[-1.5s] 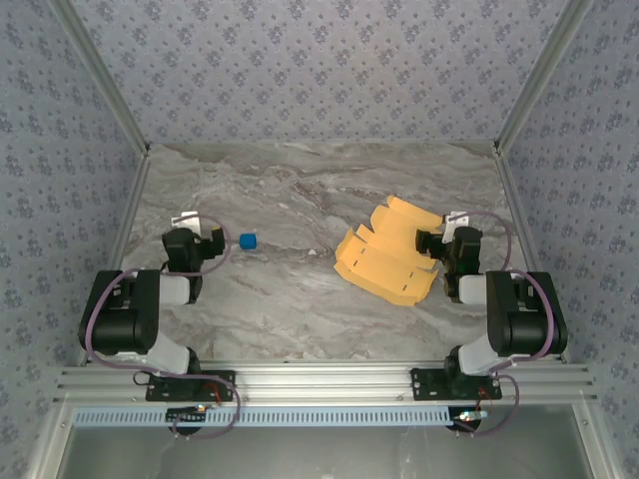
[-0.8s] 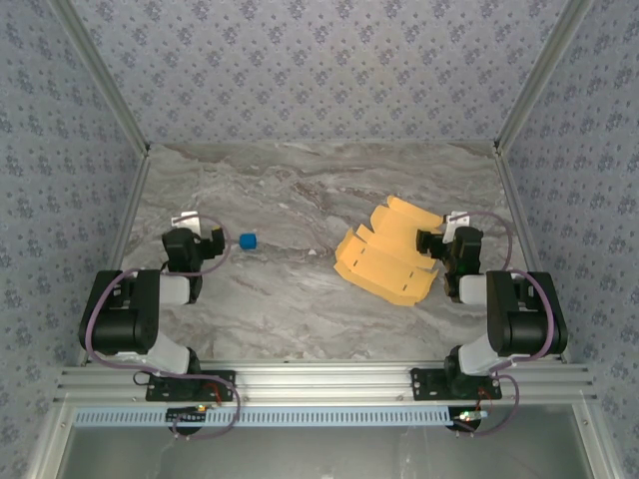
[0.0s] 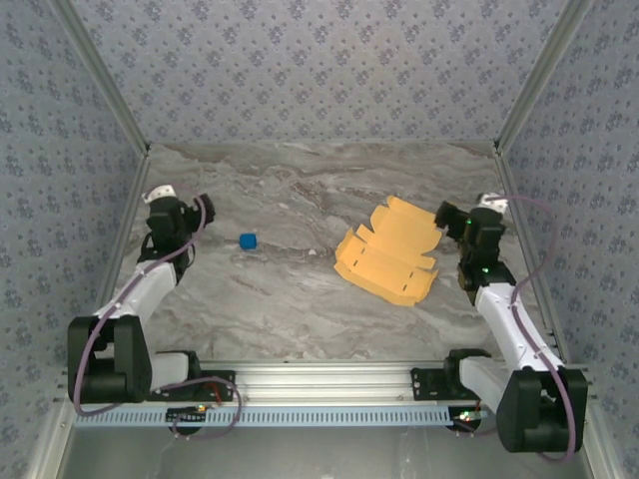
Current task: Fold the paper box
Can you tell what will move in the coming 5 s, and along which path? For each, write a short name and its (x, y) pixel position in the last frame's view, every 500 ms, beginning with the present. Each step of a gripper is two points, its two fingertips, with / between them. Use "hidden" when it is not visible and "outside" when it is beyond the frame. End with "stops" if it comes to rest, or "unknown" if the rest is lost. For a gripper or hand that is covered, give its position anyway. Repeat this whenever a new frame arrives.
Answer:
orange paper box blank: (391, 253) (391, 253) (391, 253) (374, 237) (353, 203) (357, 224) (355, 234) (369, 208) (359, 213) (352, 216) (334, 220)
robot's left gripper: (169, 213)/(201, 199) (306, 224)/(331, 231) (334, 249)/(344, 254) (335, 230)/(335, 230) (315, 185)/(315, 185) (312, 198)/(312, 198) (311, 196)/(313, 200) (269, 175)/(288, 199) (295, 179)/(304, 195) (304, 189)/(304, 189) (298, 200)/(298, 200)
robot's right gripper: (450, 205)/(484, 220) (393, 243)/(423, 247) (390, 241)/(420, 244) (382, 214)/(408, 208) (356, 184)/(369, 155) (337, 199)/(338, 177) (333, 195)/(333, 195) (368, 163)/(368, 163) (367, 156)/(367, 156) (365, 169)/(369, 159) (344, 207)/(357, 164)

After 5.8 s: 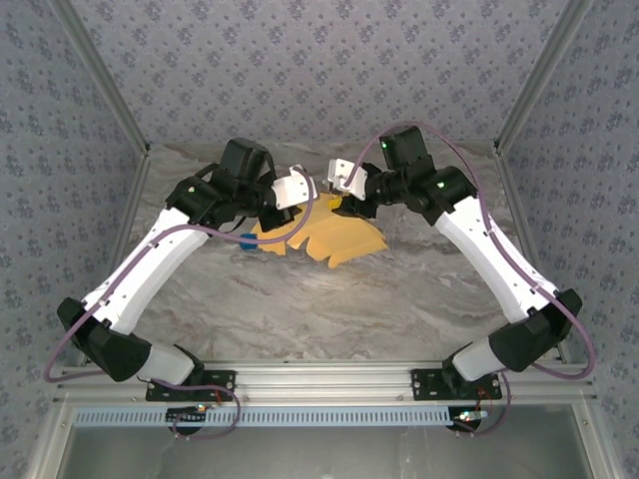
orange paper box blank: (319, 228) (318, 222) (332, 202) (326, 202) (319, 202) (319, 212) (321, 222) (322, 226) (324, 225) stops
robot's left gripper: (301, 204)/(301, 204) (299, 202)/(300, 207) (246, 170)/(270, 196) (268, 175)/(276, 186) (274, 189)/(274, 189) (277, 198)/(277, 198) (284, 205)/(284, 206) (284, 206)/(284, 206) (283, 202)/(284, 206) (280, 199)/(290, 223) (291, 205)/(293, 210)
robot's right gripper: (329, 204)/(331, 189) (335, 194)/(335, 193) (370, 174)/(370, 173) (372, 167)/(372, 167) (370, 189)/(384, 160) (350, 196)/(359, 158) (345, 195)/(346, 178) (343, 195)/(344, 182) (345, 188)/(345, 188) (361, 194)/(361, 193) (362, 191)/(362, 190)

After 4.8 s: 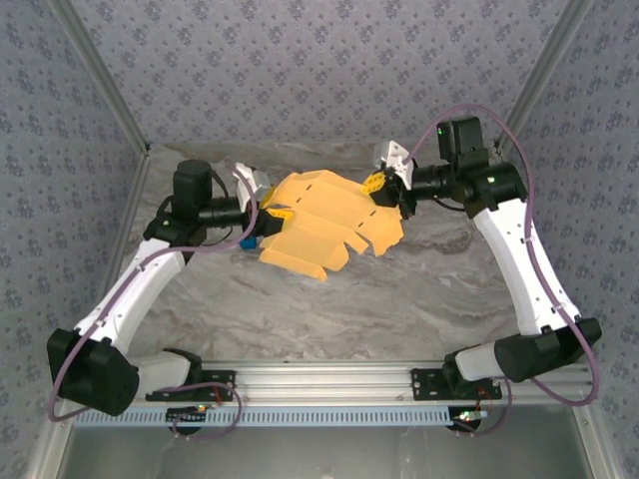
orange paper box blank: (327, 222) (327, 226) (331, 226) (334, 227) (337, 228) (339, 230) (341, 231) (343, 229) (343, 227) (343, 232) (345, 242)
robot's left gripper: (286, 199)/(292, 215) (294, 207)/(294, 207) (297, 207)/(297, 207) (298, 205)/(298, 206) (285, 197)/(294, 208) (282, 194)/(298, 209) (289, 191)/(299, 201) (286, 182)/(295, 189) (269, 203)/(286, 219) (269, 214)/(288, 230) (298, 246)/(311, 257)
robot's right gripper: (363, 191)/(363, 191) (363, 191)/(363, 190) (355, 189)/(356, 189) (356, 188)/(357, 188) (367, 198)/(367, 198) (367, 202)/(367, 202) (367, 205)/(367, 204) (366, 201)/(366, 200) (372, 195)/(373, 195) (372, 195)/(372, 195) (372, 212)/(372, 212)

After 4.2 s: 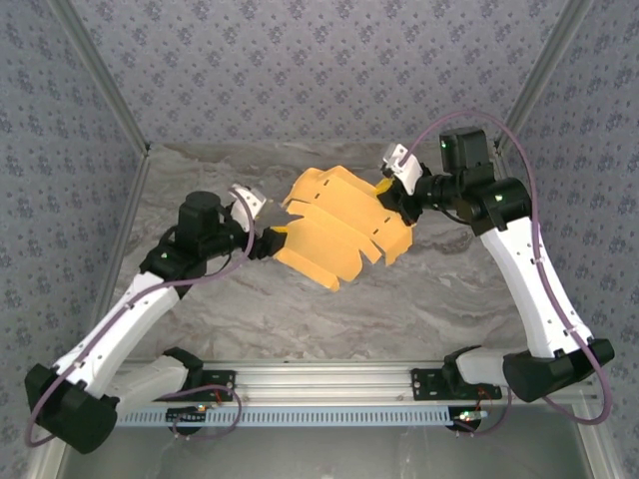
orange paper box blank: (342, 226) (344, 236) (345, 246) (346, 255) (346, 257) (346, 259) (345, 259) (345, 262) (346, 263) (348, 254) (351, 249)
robot's left gripper: (267, 211)/(286, 229) (267, 224)/(287, 236) (320, 252)/(329, 259) (345, 250)/(349, 253) (347, 255)/(350, 257) (345, 253)/(348, 255) (339, 253)/(346, 257) (338, 256)/(343, 259) (333, 254)/(340, 258) (331, 267)/(335, 268) (321, 258)/(329, 261)
robot's right gripper: (375, 193)/(375, 193) (369, 207)/(369, 207) (371, 215)/(371, 215) (372, 218)/(372, 218) (370, 222)/(370, 222) (366, 229)/(366, 229) (366, 226)/(366, 226) (364, 234)/(364, 234) (369, 224)/(369, 224) (370, 213)/(370, 212) (368, 215)/(368, 215)

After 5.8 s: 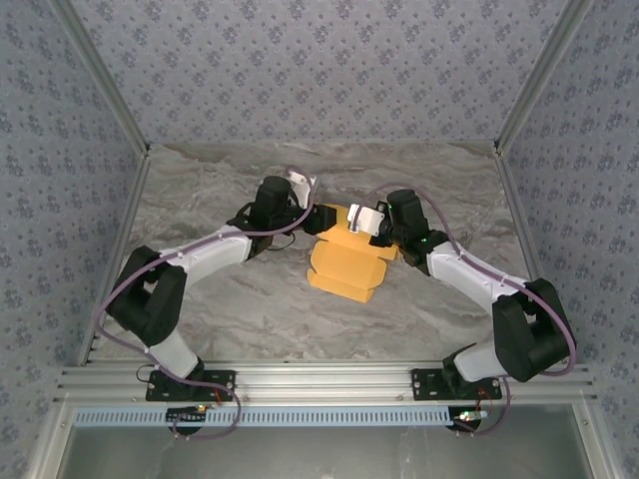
robot's left gripper: (327, 210)/(338, 213) (333, 212)/(342, 214) (326, 208)/(339, 209) (334, 208)/(342, 207) (333, 206)/(343, 204) (309, 236)/(322, 239) (313, 222)/(329, 228) (313, 227)/(329, 232) (326, 226)/(336, 229) (337, 231)/(348, 235) (336, 231)/(348, 236)

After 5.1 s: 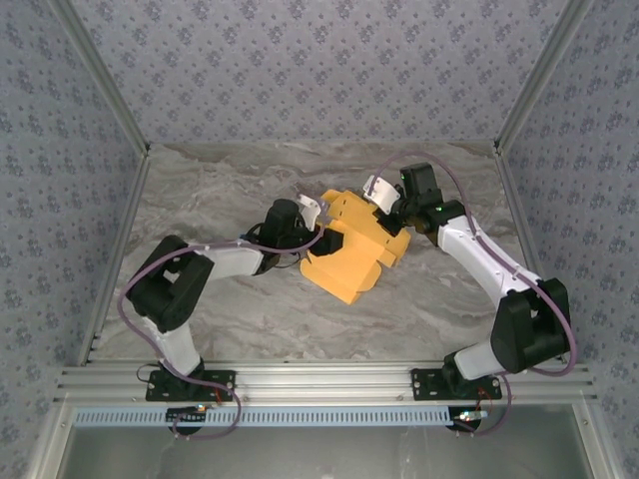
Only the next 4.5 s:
robot's left gripper: (333, 231)/(345, 237) (300, 232)/(314, 236) (272, 218)/(284, 218) (283, 214)/(294, 216) (302, 221)/(311, 226) (309, 223)/(318, 229) (312, 222)/(320, 229) (312, 224)/(319, 231) (314, 225)/(320, 233) (306, 228)/(313, 237)
robot's right gripper: (377, 209)/(377, 209) (374, 211)/(374, 210) (365, 210)/(365, 210) (364, 214)/(364, 214) stops

